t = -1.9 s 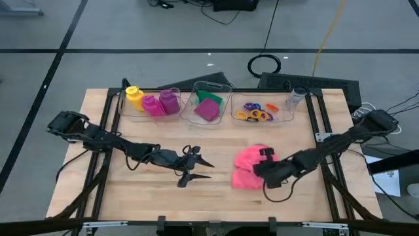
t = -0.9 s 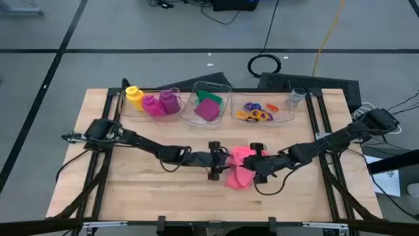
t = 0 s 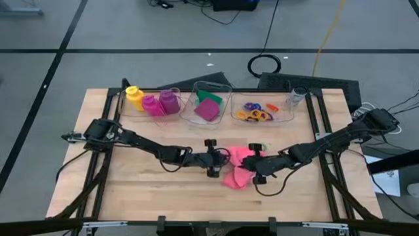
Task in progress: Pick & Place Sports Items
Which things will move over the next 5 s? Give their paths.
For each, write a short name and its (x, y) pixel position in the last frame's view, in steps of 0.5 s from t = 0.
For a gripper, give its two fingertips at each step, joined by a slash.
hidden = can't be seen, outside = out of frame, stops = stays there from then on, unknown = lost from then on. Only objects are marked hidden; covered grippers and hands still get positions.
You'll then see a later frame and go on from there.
pink cloth: (243, 167) (236, 170) (235, 172) (237, 169) (236, 164) (230, 160) (228, 157) (225, 149) (223, 141) (220, 139) (219, 151)
left gripper: (230, 158)/(230, 161) (218, 158)/(217, 161) (216, 157)/(215, 159) (216, 153)/(217, 156) (214, 149)/(215, 152) (209, 146)/(210, 149) (205, 144)/(206, 146) (200, 138)/(201, 140) (195, 132)/(196, 134) (192, 137)/(193, 140) (189, 157)/(189, 159)
right gripper: (238, 165)/(238, 167) (232, 165)/(234, 171) (221, 157)/(222, 170) (223, 153)/(222, 164) (227, 151)/(225, 159) (231, 152)/(231, 157) (233, 149)/(232, 152) (234, 141)/(234, 143) (236, 132)/(235, 134) (238, 134)/(237, 136) (236, 158)/(236, 160)

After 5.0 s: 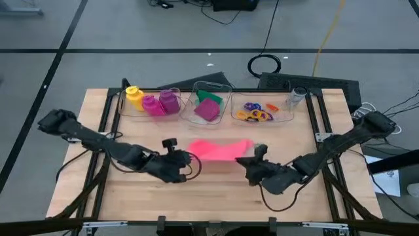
pink cloth: (219, 151) (215, 160) (214, 169) (212, 173) (211, 173) (211, 173) (211, 172) stops
left gripper: (189, 157)/(189, 159) (185, 170)/(185, 173) (182, 180)/(181, 186) (197, 171)/(194, 183) (206, 159)/(203, 169) (202, 148)/(200, 157) (200, 147)/(199, 156) (200, 140)/(202, 148) (201, 143)/(201, 152) (196, 148)/(196, 156) (188, 154)/(187, 160)
right gripper: (236, 158)/(236, 160) (239, 172)/(239, 174) (236, 183)/(238, 189) (230, 175)/(233, 185) (229, 161)/(231, 172) (227, 167)/(229, 176) (228, 167)/(230, 175) (234, 176)/(236, 181) (231, 176)/(233, 181) (236, 167)/(237, 173) (247, 153)/(247, 159)

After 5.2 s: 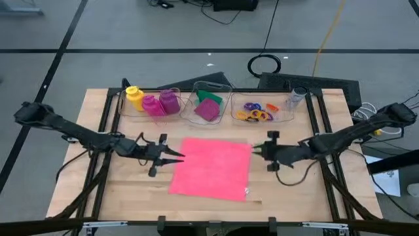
green ring: (260, 147) hidden hidden hidden hidden (249, 122) (256, 109) (263, 111) (268, 112) stops
left gripper: (185, 156)/(184, 161) (186, 155)/(184, 160) (186, 155)/(185, 160) (186, 155)/(185, 160) (186, 155)/(185, 160) (186, 155)/(185, 159) (186, 155)/(185, 159) (186, 155)/(185, 159) (186, 154)/(185, 159) (188, 149)/(187, 155) (189, 144)/(189, 152)
right gripper: (252, 147)/(251, 153) (254, 144)/(254, 151) (256, 143)/(256, 150) (257, 146)/(257, 150) (252, 140)/(252, 143) (250, 120)/(250, 122) (256, 106)/(255, 109) (261, 106)/(259, 111) (262, 109)/(259, 115) (253, 120)/(250, 128) (244, 132)/(242, 141)

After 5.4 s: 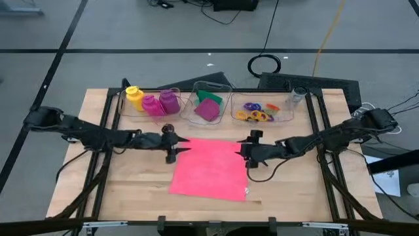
right gripper: (236, 142)/(234, 152) (241, 142)/(238, 151) (242, 140)/(239, 150) (242, 140)/(239, 149) (242, 140)/(239, 149) (243, 140)/(239, 149) (244, 141)/(240, 149) (245, 142)/(241, 149) (245, 143)/(242, 148) stops

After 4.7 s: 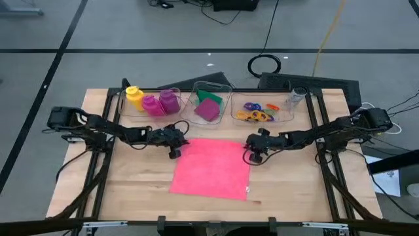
pink cloth: (212, 168) (212, 168) (212, 170) (211, 174) (211, 178) (210, 180) stops
left gripper: (189, 142)/(189, 144) (191, 142)/(192, 144) (191, 146)/(191, 148) (187, 154)/(187, 156) (183, 165)/(183, 167) (180, 172)/(179, 174) (178, 175)/(178, 177) (177, 177)/(177, 179) (177, 179)/(176, 182) (179, 180)/(176, 186) (182, 178)/(177, 186)
right gripper: (244, 146)/(244, 147) (243, 146)/(242, 148) (241, 151)/(241, 153) (242, 159)/(242, 161) (243, 166)/(243, 168) (241, 175)/(241, 177) (239, 182)/(239, 184) (239, 184)/(239, 186) (239, 184)/(240, 187) (238, 185)/(241, 190) (236, 184)/(240, 192)

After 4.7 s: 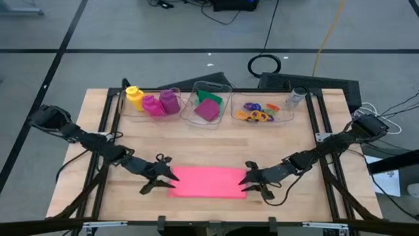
pink cloth: (208, 182) (208, 182) (208, 182) (208, 182) (207, 177) (195, 169) (192, 168) (192, 167) (192, 167) (192, 167) (196, 168)
left gripper: (180, 181)/(176, 187) (183, 176)/(179, 185) (189, 173)/(185, 181) (197, 176)/(193, 185) (198, 170)/(194, 179) (190, 164)/(188, 172) (179, 163)/(177, 171) (168, 164)/(165, 172) (161, 165)/(158, 174) (160, 165)/(157, 174) (168, 166)/(164, 175)
right gripper: (238, 185)/(241, 191) (235, 182)/(239, 192) (232, 175)/(236, 186) (232, 177)/(235, 187) (232, 176)/(235, 186) (231, 176)/(234, 186) (231, 177)/(234, 186) (230, 177)/(234, 187) (233, 182)/(237, 191) (236, 187)/(242, 197) (237, 188)/(244, 198)

